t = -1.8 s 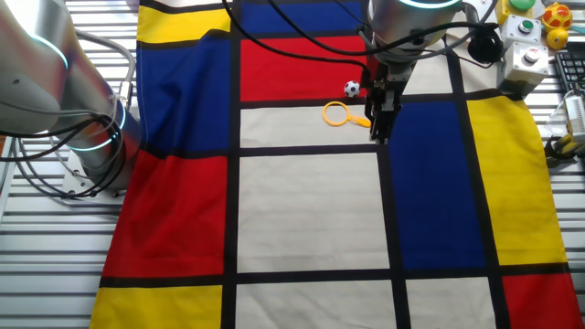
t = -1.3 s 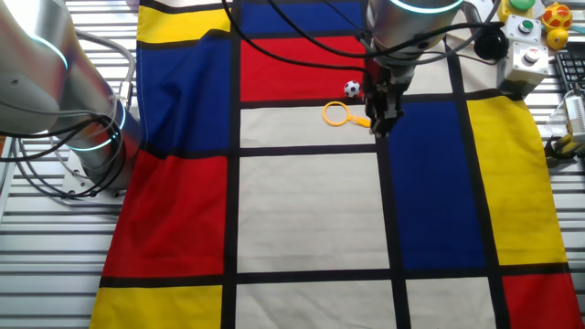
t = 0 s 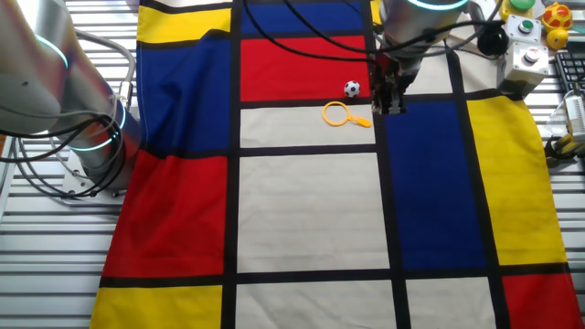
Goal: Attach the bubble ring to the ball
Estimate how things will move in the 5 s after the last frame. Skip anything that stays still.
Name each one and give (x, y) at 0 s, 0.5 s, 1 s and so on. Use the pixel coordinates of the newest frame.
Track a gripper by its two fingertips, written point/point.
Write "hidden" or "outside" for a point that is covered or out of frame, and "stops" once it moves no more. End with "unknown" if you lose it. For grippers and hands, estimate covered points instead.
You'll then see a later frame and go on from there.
gripper: (375, 113)/(375, 113) (376, 119)/(376, 119) (376, 116)/(376, 116) (379, 121)/(379, 121) (380, 121)/(380, 121) (379, 121)/(379, 121) (377, 116)/(377, 116) (369, 116)/(368, 124) stops

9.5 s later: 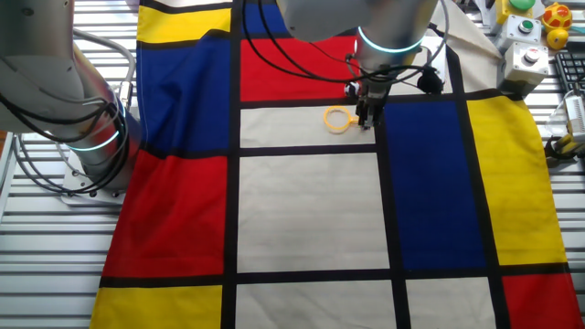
orange bubble ring wand: (348, 120) (356, 111) (367, 91) (364, 88) (363, 88) (361, 88) (360, 89) stops
gripper: (364, 123)/(364, 128) (373, 115)/(373, 120) (385, 99)/(385, 104) (382, 92)/(381, 97) (380, 93)/(379, 98) (378, 93)/(378, 98) (377, 94)/(376, 99) stops

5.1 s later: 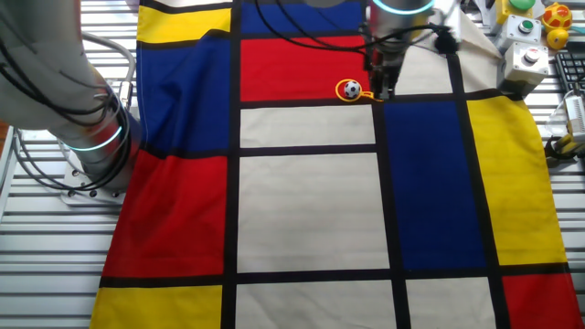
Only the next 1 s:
gripper: (379, 99)/(379, 102) (371, 107)/(371, 107) (361, 126)/(361, 126)

